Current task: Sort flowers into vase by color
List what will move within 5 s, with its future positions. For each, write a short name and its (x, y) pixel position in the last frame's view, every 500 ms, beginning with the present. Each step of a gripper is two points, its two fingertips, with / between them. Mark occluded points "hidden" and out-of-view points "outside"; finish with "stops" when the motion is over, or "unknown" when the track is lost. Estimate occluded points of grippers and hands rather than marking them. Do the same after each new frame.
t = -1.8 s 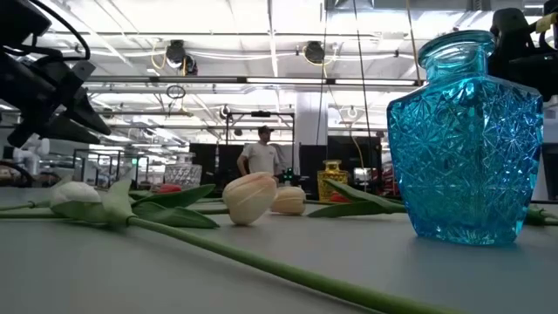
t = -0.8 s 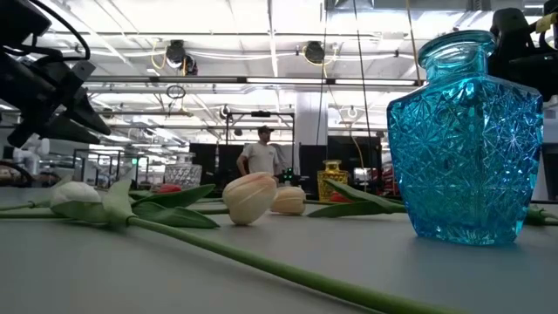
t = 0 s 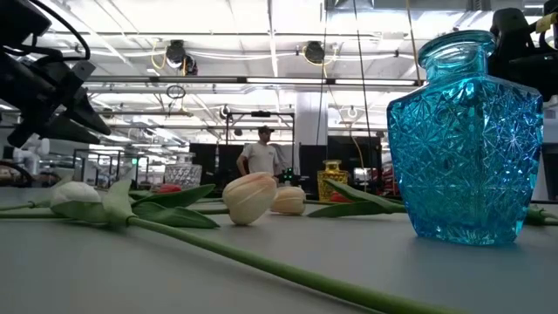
robot's right gripper: (428, 82)/(427, 96) (428, 82)/(427, 96) (428, 82)/(427, 96) (428, 82)/(427, 96) (428, 80)/(427, 94) (433, 44)/(429, 63) outside/(441, 18) outside/(433, 8) (426, 34)/(437, 50) (455, 68)/(472, 80) (487, 101)/(509, 109)

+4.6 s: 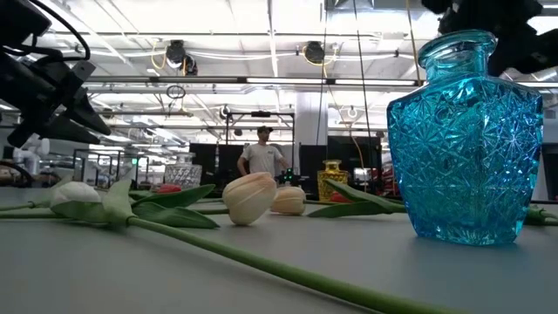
robot's right gripper: (466, 77)/(485, 88) (490, 107)/(513, 114) (511, 138)/(539, 141) (506, 156)/(534, 156) (505, 161)/(537, 161) (515, 177)/(547, 176) (503, 189)/(535, 190) (510, 199)/(542, 199) (514, 206)/(547, 206) (521, 206)/(553, 206) (514, 211)/(547, 212)

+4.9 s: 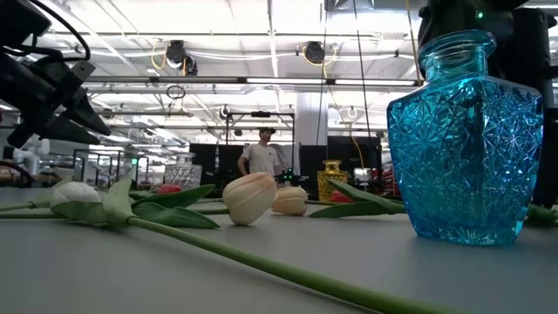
tulip with long green stem: (529, 214) (529, 214) (529, 214) (533, 209) (535, 198) (538, 178) hidden hidden hidden hidden hidden
robot's right gripper: (513, 211)/(546, 212) (516, 212)/(548, 211) (519, 211)/(542, 211) (532, 212)/(534, 212) (527, 211)/(528, 211) (495, 179)/(495, 179) (455, 118)/(455, 118) (419, 34)/(419, 34) outside outside outside

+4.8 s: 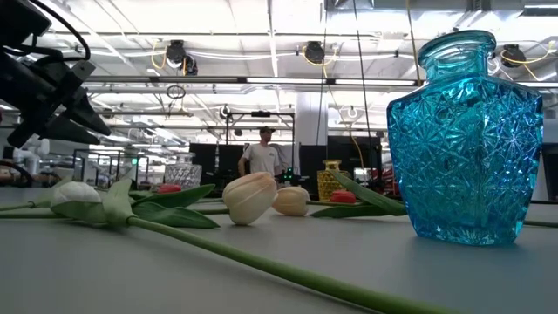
tulip with long green stem: hidden hidden hidden (452, 9) (446, 13) (439, 18) (440, 24) (438, 29) (440, 32) (442, 34) (441, 38)

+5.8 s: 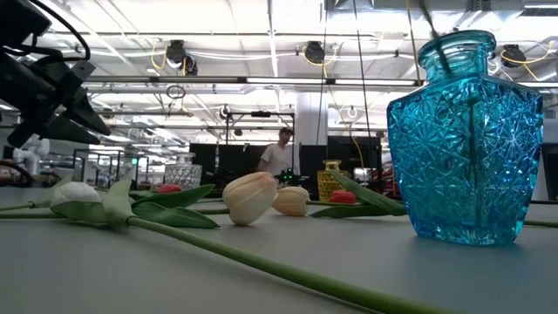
robot's left gripper: (99, 144)/(110, 135) (99, 144)/(110, 135) (99, 144)/(110, 135) (101, 142)/(111, 133) (127, 109)/(134, 93) (142, 56)/(143, 38) (142, 35)/(141, 16) outside outside (149, 29)/(162, 13) (96, 72)/(116, 62)

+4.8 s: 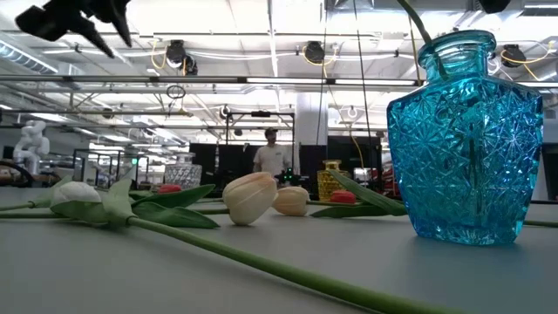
white tulip: (45, 201) (45, 201) (45, 201) (45, 201) (45, 201) (53, 202) (59, 202) stops
robot's left gripper: (111, 59)/(128, 48) (78, 93)/(100, 87) (45, 129)/(72, 131) (45, 162)/(72, 167) (25, 185)/(51, 193) (49, 202)/(75, 205) (73, 194)/(100, 192) (90, 194)/(116, 193) (82, 193)/(108, 193) stops

